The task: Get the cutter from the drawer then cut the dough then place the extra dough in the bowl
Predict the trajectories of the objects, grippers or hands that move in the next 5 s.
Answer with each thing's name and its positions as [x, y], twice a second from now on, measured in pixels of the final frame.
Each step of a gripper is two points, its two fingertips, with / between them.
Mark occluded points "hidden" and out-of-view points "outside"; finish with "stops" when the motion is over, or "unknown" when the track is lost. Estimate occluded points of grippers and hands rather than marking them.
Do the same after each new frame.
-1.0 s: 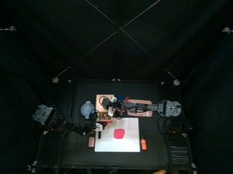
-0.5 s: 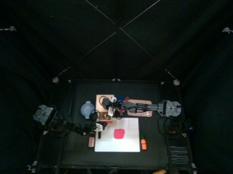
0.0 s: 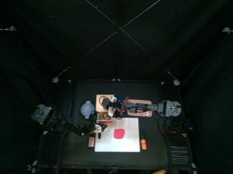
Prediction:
round metal cookie cutter: [107, 117] [107, 117] [107, 117] [107, 117] [107, 117] [107, 117] [107, 117] [107, 117] [106, 117] [107, 116] [119, 125]
left gripper: [106, 125]/[107, 126] [105, 129]/[105, 130] [102, 117]/[103, 118] [99, 114]/[99, 115] [96, 113]/[96, 114] stops
right gripper: [108, 107]/[108, 109] [108, 107]/[108, 109] [107, 111]/[107, 114] [106, 113]/[106, 117] [106, 114]/[106, 119] [107, 114]/[106, 119] [107, 115]/[107, 119] [107, 115]/[107, 118] [106, 115]/[105, 117] [106, 114]/[106, 116] [118, 122]/[118, 125]

